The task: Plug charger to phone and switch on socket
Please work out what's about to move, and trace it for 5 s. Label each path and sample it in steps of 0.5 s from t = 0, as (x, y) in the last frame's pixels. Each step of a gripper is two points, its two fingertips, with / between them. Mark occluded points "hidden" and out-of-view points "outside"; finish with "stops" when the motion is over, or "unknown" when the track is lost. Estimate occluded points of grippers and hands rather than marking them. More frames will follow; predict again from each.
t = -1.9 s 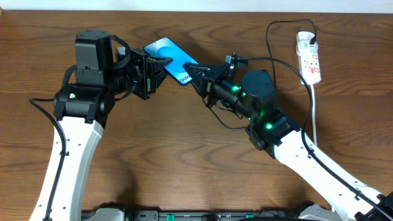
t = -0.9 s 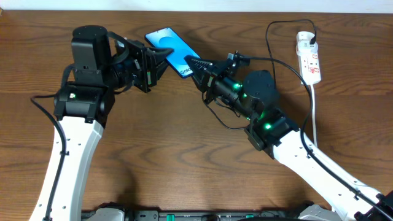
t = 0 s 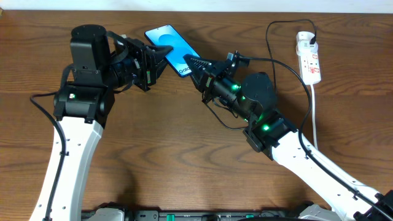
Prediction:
blue-screen smartphone: (173, 50) (176, 48) (178, 44) (180, 41) (181, 41) (182, 39) (182, 38) (182, 38) (182, 37) (180, 37) (178, 37)
robot's left gripper: (172, 54)/(172, 49) (174, 50)/(174, 47) (176, 46)/(176, 45) (177, 43)/(178, 41) (178, 40)/(178, 39) (179, 40)/(179, 39) (179, 41)/(179, 39) (180, 43)/(180, 41) (180, 40)/(181, 39) (184, 41)/(184, 40) (185, 40)/(185, 39)

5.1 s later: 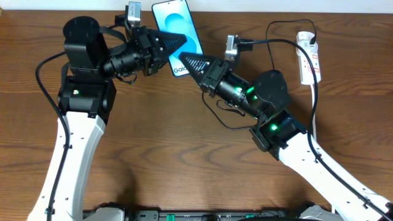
blue-screen smartphone: (178, 37) (179, 38) (181, 38) (180, 40) (174, 45) (168, 49) (161, 50) (152, 60) (144, 63) (138, 71) (138, 73)
robot's left gripper: (185, 40)/(185, 39) (186, 39)/(186, 39) (186, 39)/(186, 38) (185, 41)/(186, 40) (176, 48)/(177, 47) (174, 52)/(174, 51) (166, 50)/(166, 49) (156, 61)/(157, 60) (146, 65)/(147, 65) (136, 73)/(137, 73) (137, 76)/(138, 75)
robot's right gripper: (181, 58)/(181, 60) (179, 59)/(181, 64) (178, 60)/(182, 68) (189, 78)/(196, 87) (210, 96)/(225, 109) (223, 94)/(244, 112) (222, 95)/(244, 111) (214, 85)/(230, 97) (219, 78)/(239, 90) (213, 85)/(231, 95) (207, 80)/(221, 88)

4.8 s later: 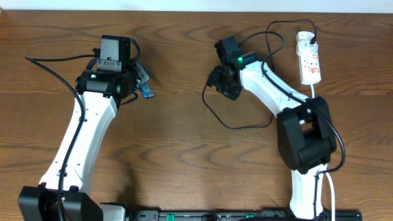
blue-screen smartphone: (138, 72) (138, 74) (138, 75) (138, 75) (138, 76) (138, 76) (138, 76) (146, 75) (149, 72) (140, 69) (134, 69)
robot's left gripper: (137, 76)/(138, 75) (137, 78)/(137, 77) (136, 79)/(137, 78) (136, 79)/(137, 78) (136, 79)/(137, 78) (136, 79)/(137, 79) (136, 80)/(137, 80) (142, 79)/(143, 79) (156, 72)/(157, 72) (138, 68)/(139, 67) (138, 69)/(139, 69)
robot's right gripper: (210, 84)/(224, 93) (203, 77)/(216, 85) (200, 79)/(210, 85) (209, 74)/(218, 81) (203, 79)/(210, 83) (209, 82)/(211, 83) (211, 82)/(211, 82) (216, 85)/(216, 85) (233, 86)/(233, 86) (223, 70)/(229, 70) (209, 75)/(220, 79)

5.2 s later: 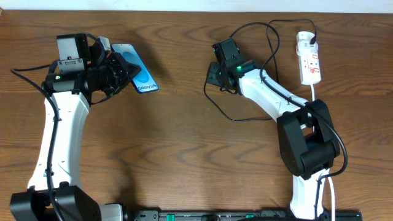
blue-screen smartphone: (134, 69) (135, 70) (135, 70) (135, 70) (135, 71) (135, 72) (136, 73) (136, 74) stops
black charger cable: (262, 73) (262, 73) (262, 73) (262, 73) (262, 73) (263, 73) (267, 76) (276, 84) (277, 85) (276, 84) (272, 83)
robot's left gripper: (138, 69)/(139, 69) (138, 71)/(139, 70) (138, 71)/(139, 71) (138, 71)/(139, 71) (138, 72)/(139, 71) (139, 73)/(139, 72) (139, 74)/(139, 73) (139, 74)/(140, 74) (139, 76)/(140, 75) stops
robot's right gripper: (209, 74)/(221, 78) (211, 72)/(224, 77) (208, 71)/(221, 76) (204, 70)/(213, 73) (205, 69)/(212, 72) (211, 72)/(211, 72) (214, 78)/(214, 78) (224, 101)/(228, 101) (222, 106)/(229, 105) (226, 106)/(227, 106) (213, 108)/(213, 108)

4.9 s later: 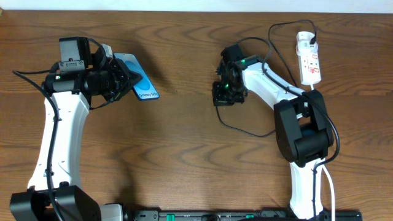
blue-screen smartphone: (136, 77) (140, 73) (150, 65) (158, 60) (158, 58) (161, 58) stops
black charger cable: (271, 82) (276, 88) (273, 89) (268, 91) (259, 94) (249, 97) (248, 95) (247, 92) (246, 87) (244, 83) (243, 82)
robot's left gripper: (139, 78)/(140, 77) (144, 73)/(144, 73) (159, 61)/(159, 61) (162, 62)/(163, 62) (161, 60)/(161, 60) (165, 59)/(165, 59) stops
robot's right gripper: (215, 106)/(215, 106) (221, 116)/(221, 116) (219, 122)/(219, 122) (214, 127)/(214, 127) (196, 131)/(196, 131) (181, 135)/(181, 135) (179, 134)/(179, 134) (180, 123)/(180, 123) (177, 117)/(177, 117) (174, 108)/(174, 108) (173, 105)/(173, 105)

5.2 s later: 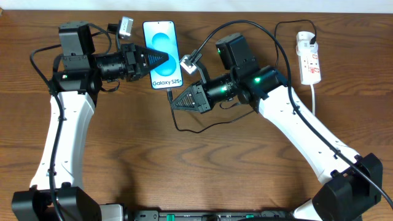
blue-screen smartphone: (163, 55) (163, 55) (162, 55) (163, 55) (163, 56) (163, 56) (155, 48) (143, 37) (132, 41) (126, 43) (126, 44)
black charger cable: (243, 81) (243, 81) (243, 80) (243, 80) (243, 79) (244, 79) (246, 76) (249, 72) stops
robot's left gripper: (167, 57)/(167, 57) (167, 57)/(167, 57) (167, 57)/(167, 57) (167, 58)/(168, 58) (168, 60)/(168, 60) (168, 59)/(168, 59) (164, 53)/(165, 53) (143, 39)/(144, 39) (129, 41)/(130, 41) (131, 45)/(131, 45) (131, 46)/(131, 46)
robot's right gripper: (173, 105)/(173, 105) (172, 105)/(172, 105) (171, 103)/(171, 103) (170, 103)/(170, 103) (171, 102)/(171, 102) (171, 102)/(171, 102) (181, 106)/(181, 106) (199, 94)/(209, 92) (188, 80)/(206, 84) (181, 68)/(195, 74) (184, 63)/(193, 69)

